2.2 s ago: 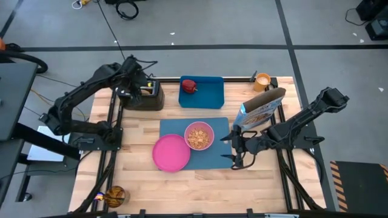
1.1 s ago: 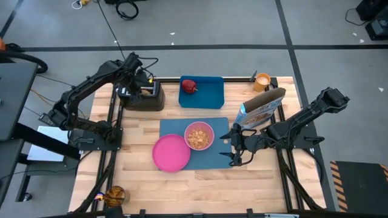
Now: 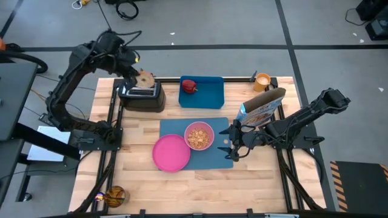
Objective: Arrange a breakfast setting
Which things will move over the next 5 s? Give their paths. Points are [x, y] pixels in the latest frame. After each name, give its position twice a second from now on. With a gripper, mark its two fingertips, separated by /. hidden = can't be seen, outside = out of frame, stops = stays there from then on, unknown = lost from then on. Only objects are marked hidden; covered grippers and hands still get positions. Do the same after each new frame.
bagel half: [144, 81] [153, 105] [162, 129] [172, 153] stops
robot's left gripper: [139, 75]/[139, 75] [152, 107]/[153, 107] [167, 140]/[167, 141] [169, 146]/[169, 146] [169, 144]/[170, 146] [171, 151]/[171, 155] [144, 175]/[146, 178] [125, 188]/[128, 191] [120, 196]/[123, 199] [120, 202]/[124, 204] [118, 202]/[122, 204]
robot's right gripper: [217, 148]/[219, 134] [218, 150]/[219, 135] [222, 157]/[222, 142] [222, 159]/[222, 144] [222, 159]/[221, 144] [221, 159]/[220, 143] [220, 159]/[217, 143] [220, 159]/[218, 144] [222, 162]/[219, 146] [225, 166]/[221, 151] [228, 171]/[223, 156]

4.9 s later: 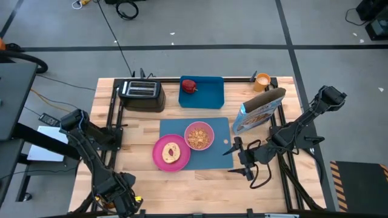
amber glass: hidden hidden hidden [119, 194] hidden hidden hidden [122, 186] stops
iridescent metal spoon: [109, 197] [109, 197] hidden [112, 195] hidden [122, 179] stops
robot's left gripper: [119, 202]/[123, 204] [118, 200]/[122, 202] [115, 199]/[123, 203] [128, 195]/[130, 196] [130, 191]/[131, 191] [124, 193]/[128, 196] [122, 188]/[128, 193] [125, 161]/[129, 166] [116, 153]/[119, 158] [109, 152]/[110, 158] [112, 159]/[112, 165]
robot's right gripper: [228, 171]/[223, 155] [228, 171]/[223, 156] [228, 171]/[223, 156] [228, 171]/[223, 156] [228, 173]/[223, 157] [228, 173]/[223, 157] [228, 173]/[223, 157] [230, 177]/[224, 161] [221, 168]/[215, 152] [215, 156]/[211, 139] [211, 147]/[209, 131]

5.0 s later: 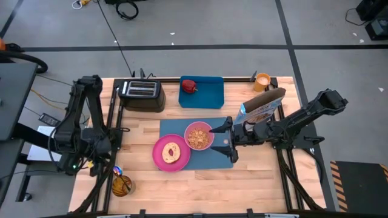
robot's left gripper: [112, 159]/[112, 165] [112, 163]/[111, 169] [112, 163]/[111, 169] [112, 166]/[111, 172] [115, 165]/[114, 171] [114, 168]/[112, 174] [116, 170]/[115, 175] [118, 171]/[117, 176] [117, 176]/[117, 178] [115, 180]/[115, 181] [111, 182]/[111, 182]
robot's right gripper: [211, 147]/[209, 131] [203, 148]/[202, 133] [203, 153]/[202, 137] [204, 153]/[202, 138] [204, 153]/[202, 138] [203, 153]/[202, 138] [203, 152]/[202, 137] [203, 151]/[202, 135] [203, 151]/[202, 135] [203, 152]/[201, 136] [204, 156]/[201, 140]

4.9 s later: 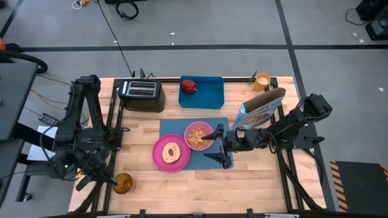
iridescent metal spoon: [116, 182] [116, 177] [122, 171] [151, 175] [168, 174] [172, 170] [171, 172] [171, 173] [178, 167] [185, 161] [195, 158]
robot's left gripper: [112, 183]/[112, 183] [110, 175]/[109, 175] [112, 172]/[112, 173] [141, 182]/[140, 182] [154, 181]/[154, 181] [158, 176]/[158, 176] [155, 179]/[155, 179] [155, 181]/[155, 181] [156, 179]/[155, 180] [155, 167]/[150, 173] [152, 152]/[150, 160]
robot's right gripper: [203, 154]/[201, 139] [205, 158]/[201, 142] [187, 167]/[184, 151] [167, 176]/[161, 161] [169, 185]/[162, 171] [166, 181]/[163, 173] [165, 179]/[164, 174] [165, 177]/[165, 176] [165, 178]/[165, 177] [171, 171]/[171, 170] [199, 162]/[199, 161]

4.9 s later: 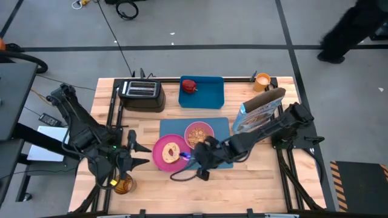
iridescent metal spoon: [195, 158] hidden hidden hidden hidden hidden [221, 148] stops
robot's left gripper: [152, 152]/[149, 161] [152, 151]/[150, 161] [151, 151]/[150, 161] [151, 151]/[150, 160] [152, 151]/[150, 161] [152, 152]/[150, 161] [153, 153]/[151, 162] [153, 153]/[151, 163] [157, 148]/[156, 158] [163, 128]/[164, 138] [163, 117]/[165, 125]
robot's right gripper: [194, 160]/[194, 160] [221, 165]/[222, 165] [227, 149]/[228, 149] [221, 144]/[222, 144] [220, 145]/[222, 145] [215, 145]/[220, 144] [202, 151]/[208, 147] [204, 153]/[210, 148] [208, 126]/[214, 121] [207, 84]/[213, 78] [231, 72]/[237, 69]

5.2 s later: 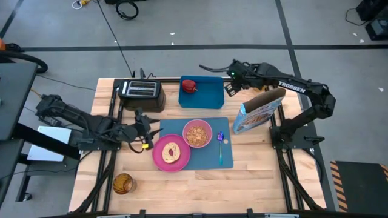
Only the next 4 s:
robot's left gripper: [161, 120]/[163, 128] [158, 125]/[160, 132] [156, 126]/[158, 133] [154, 127]/[156, 134] [154, 127]/[156, 134] [154, 127]/[156, 134] [153, 126]/[155, 133] [149, 124]/[151, 131] [149, 123]/[150, 131]
robot's right gripper: [235, 84]/[240, 81] [248, 93]/[254, 90] [243, 84]/[250, 81] [242, 85]/[249, 83] [243, 84]/[250, 82] [250, 77]/[256, 76] [252, 80]/[258, 79] [253, 80]/[257, 79] [252, 85]/[256, 84]

